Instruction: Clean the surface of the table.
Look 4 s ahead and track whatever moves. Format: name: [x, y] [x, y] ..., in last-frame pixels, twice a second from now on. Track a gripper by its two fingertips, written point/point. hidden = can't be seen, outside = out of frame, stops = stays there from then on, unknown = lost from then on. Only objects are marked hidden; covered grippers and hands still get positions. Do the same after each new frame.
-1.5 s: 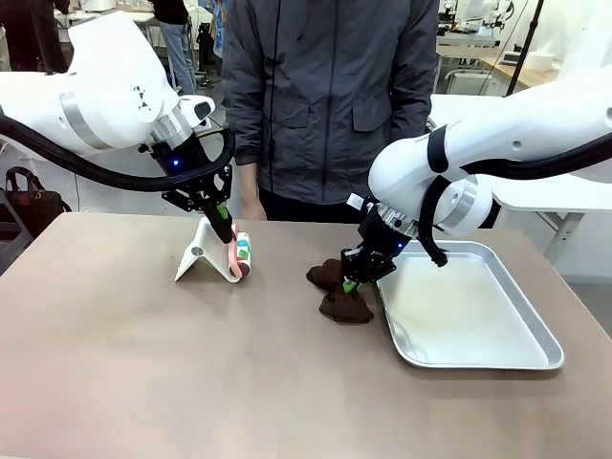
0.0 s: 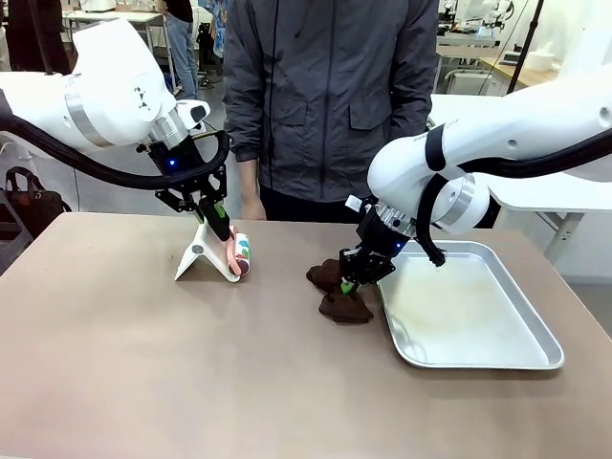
black smartphone: [214, 218] [203, 221] stops
robot's left gripper: [229, 212]/[198, 222] [229, 209]/[192, 220] [226, 199]/[186, 213] [206, 175]/[166, 197] [159, 151]/[132, 189] [127, 172]/[123, 218] [87, 195]/[93, 241] [80, 197]/[88, 243] [80, 196]/[88, 242]
robot's right gripper: [360, 294]/[332, 288] [362, 295]/[329, 288] [359, 296]/[326, 288] [349, 278]/[323, 267] [357, 247]/[342, 218] [418, 251]/[405, 217] [472, 227]/[469, 186] [504, 261]/[500, 220] [497, 257]/[495, 216]

